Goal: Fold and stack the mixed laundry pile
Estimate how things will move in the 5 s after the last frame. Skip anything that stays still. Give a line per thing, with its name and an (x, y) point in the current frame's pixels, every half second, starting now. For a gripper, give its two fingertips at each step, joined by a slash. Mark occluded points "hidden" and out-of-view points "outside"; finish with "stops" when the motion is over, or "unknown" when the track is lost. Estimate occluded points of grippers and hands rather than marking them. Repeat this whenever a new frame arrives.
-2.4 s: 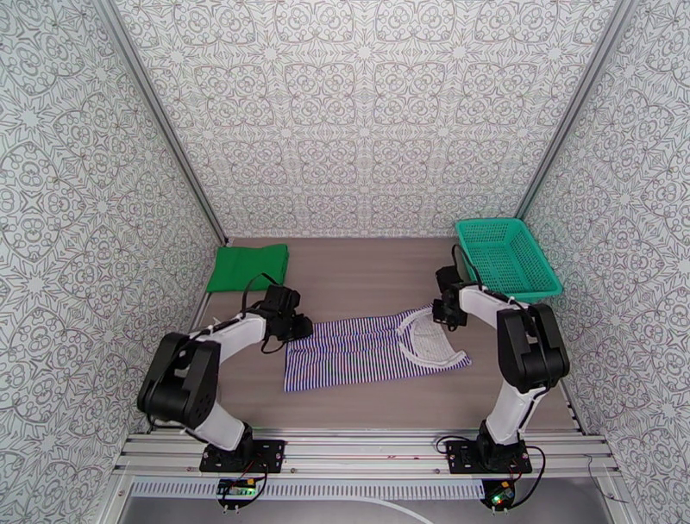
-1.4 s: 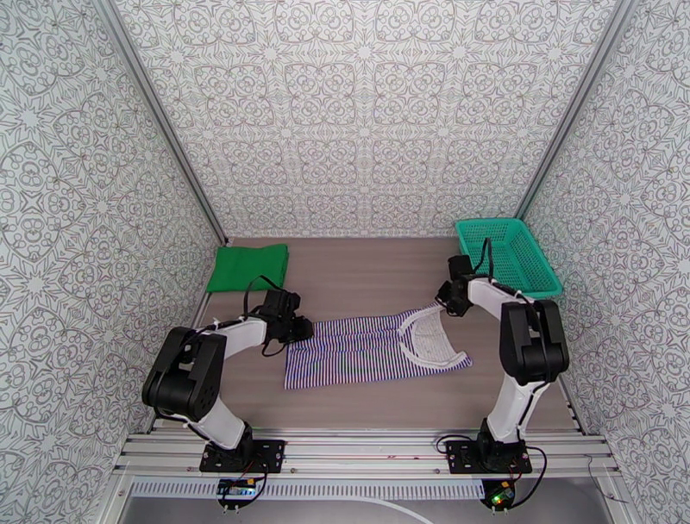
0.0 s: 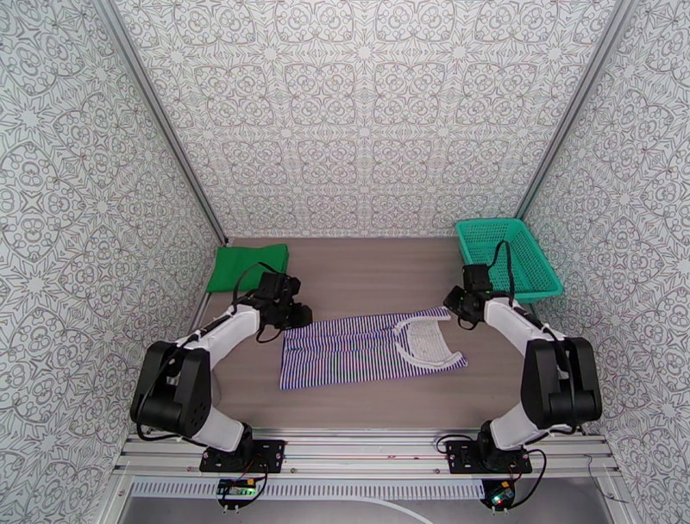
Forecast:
purple and white striped tank top: (370, 347) (370, 347) (370, 347) (370, 347) (370, 347) (370, 347) (370, 347) (373, 345) (375, 343) (377, 340) (381, 337)
left gripper: (307, 326)/(310, 320) (308, 328)/(312, 322) (310, 329)/(313, 324) (311, 331)/(314, 326) (311, 331)/(314, 326) (311, 331)/(315, 326) (315, 334)/(318, 330) (331, 349)/(334, 344) (348, 363)/(350, 358) (360, 372)/(362, 367) (364, 374)/(366, 368)
right gripper: (448, 309)/(445, 304) (429, 316)/(426, 311) (409, 323)/(407, 318) (393, 329)/(391, 324) (393, 329)/(391, 324) (393, 330)/(391, 325) (390, 326)/(388, 322) (380, 307)/(378, 303) (370, 288)/(367, 284) (368, 279)/(366, 274) (378, 283)/(377, 278)

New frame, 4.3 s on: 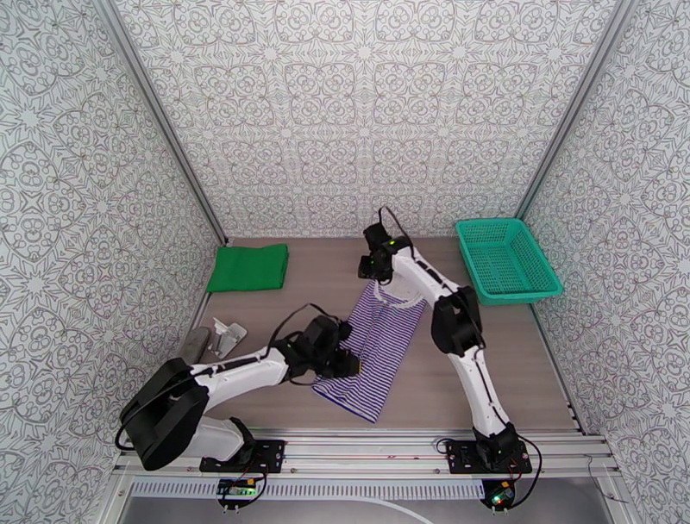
purple and white striped tank top: (376, 342) (379, 338) (382, 335) (385, 332) (385, 332) (385, 332) (385, 332) (384, 331) (382, 323) (381, 300) (381, 299)
left gripper: (358, 372)/(360, 367) (363, 373)/(364, 367) (367, 374)/(369, 368) (370, 378)/(371, 371) (364, 393)/(366, 382) (361, 405)/(363, 391) (365, 402)/(368, 390) (361, 397)/(361, 392) (362, 372)/(362, 369) (359, 315)/(359, 312) (355, 300)/(355, 296)
right gripper: (363, 277)/(361, 273) (374, 281)/(372, 277) (385, 286)/(383, 281) (397, 299)/(395, 293) (415, 347)/(407, 337) (429, 388)/(417, 376) (430, 401)/(415, 389) (420, 394)/(417, 389) (417, 367)/(416, 363) (410, 307)/(409, 304) (402, 289)/(401, 286)

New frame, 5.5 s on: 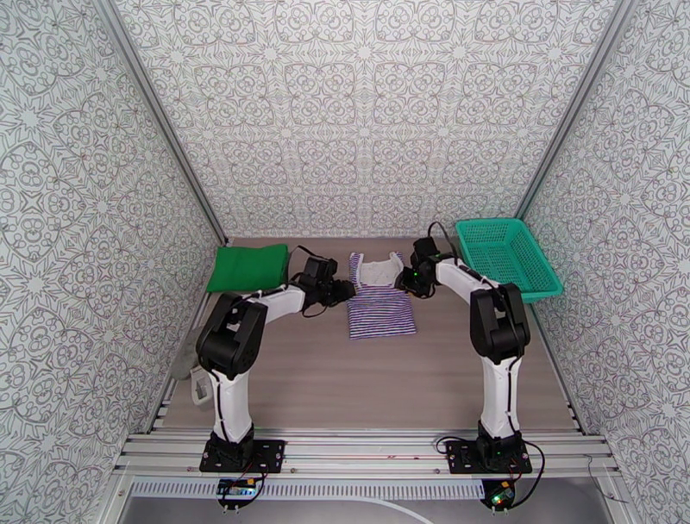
left gripper: (354, 293)/(354, 290) (355, 298)/(355, 294) (354, 298)/(354, 292) (350, 289)/(351, 281) (343, 313)/(345, 303) (342, 335)/(344, 324) (343, 345)/(350, 332) (346, 349)/(356, 334) (349, 344)/(357, 333) (351, 340)/(356, 332) (353, 338)/(356, 333)
right gripper: (409, 294)/(397, 285) (410, 296)/(399, 287) (412, 296)/(403, 287) (415, 291)/(407, 282) (422, 314)/(411, 304) (423, 333)/(409, 321) (416, 331)/(409, 325) stops

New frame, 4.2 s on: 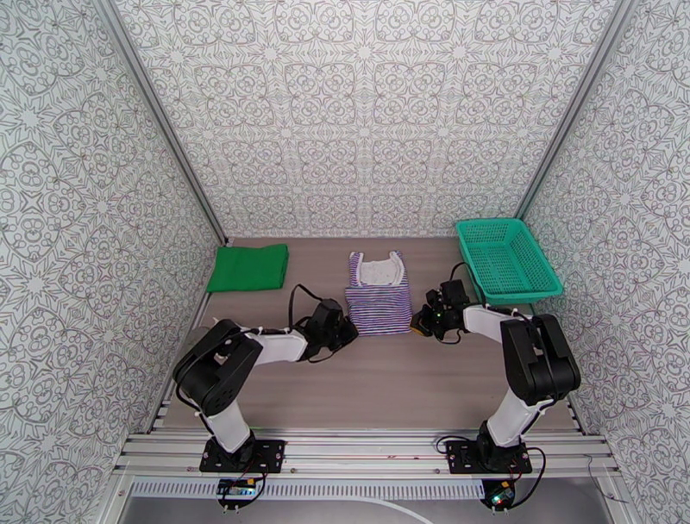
purple and white striped tank top: (378, 296) (378, 296) (378, 296) (380, 297) (385, 298) (389, 299) (392, 291) (388, 282) stops
left gripper: (350, 341)/(356, 332) (352, 339)/(356, 332) (354, 337)/(357, 333) (357, 332)/(359, 329) (362, 321)/(363, 318) (367, 308)/(367, 305) (364, 279)/(364, 275) (358, 266)/(357, 262) (342, 267)/(346, 251) (348, 275)/(351, 262) (355, 282)/(357, 272)
right gripper: (413, 329)/(411, 326) (413, 329)/(411, 326) (413, 329)/(411, 326) (415, 326)/(413, 323) (419, 319)/(417, 316) (422, 310)/(421, 306) (417, 269)/(416, 266) (411, 260)/(409, 256) (416, 268)/(404, 253) (422, 280)/(412, 267) (427, 292)/(420, 282)

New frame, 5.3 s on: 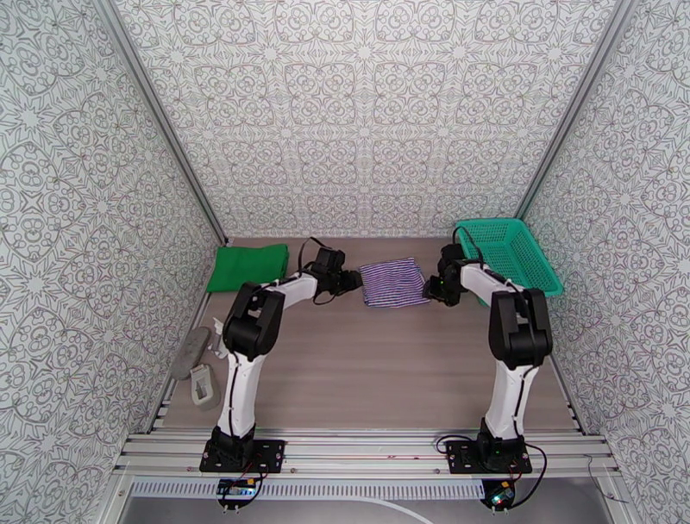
purple and white striped tank top: (394, 282) (394, 282) (394, 282) (393, 282) (392, 283) (390, 283) (389, 284) (390, 285) (391, 287) (378, 287) (341, 277)
left gripper: (359, 287)/(360, 278) (336, 291)/(339, 281) (326, 291)/(329, 280) (325, 293)/(329, 281) (324, 301)/(331, 284) (340, 303)/(347, 285) (354, 305)/(360, 286) (358, 305)/(362, 287) (363, 299)/(366, 292) (353, 293)/(355, 289) (324, 271)/(325, 266)
right gripper: (430, 299)/(425, 290) (385, 315)/(379, 306) (365, 322)/(357, 313) (367, 316)/(360, 308) (369, 311)/(363, 304) (371, 310)/(365, 302) (373, 309)/(367, 301) (373, 309)/(367, 301) (374, 313)/(367, 304) (384, 313)/(378, 300) (394, 308)/(389, 293)

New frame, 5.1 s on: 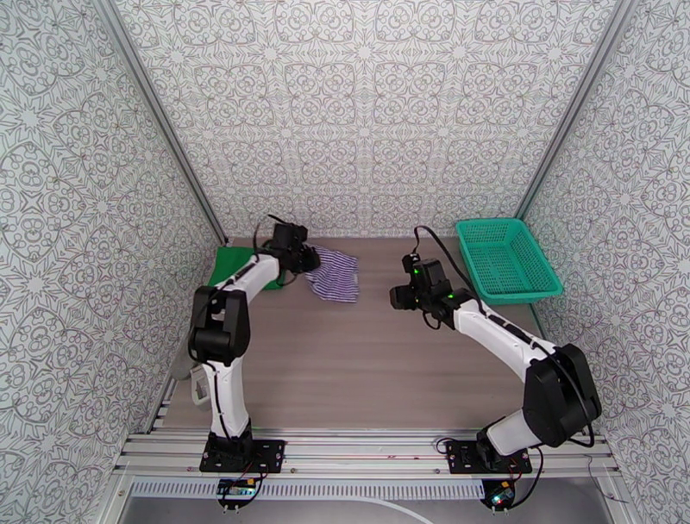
purple and white striped tank top: (333, 275) (298, 270) (278, 268) (263, 264) (263, 259) (267, 254) (266, 252) (256, 262) (253, 268) stops
left gripper: (317, 265)/(318, 261) (286, 256)/(287, 252) (266, 254)/(267, 250) (247, 254)/(248, 250) (248, 249)/(249, 245) (253, 243)/(254, 239) (253, 239)/(254, 235) (243, 251)/(244, 247) (238, 254)/(238, 247) (255, 269)/(256, 258) (274, 299)/(275, 286)
right gripper: (396, 307)/(391, 292) (395, 310)/(391, 295) (394, 311)/(390, 295) (394, 310)/(390, 293) (393, 309)/(390, 293) (393, 308)/(390, 292) (392, 307)/(389, 291) (392, 307)/(389, 290) (392, 308)/(389, 291) (418, 312)/(418, 293) (444, 310)/(462, 301)

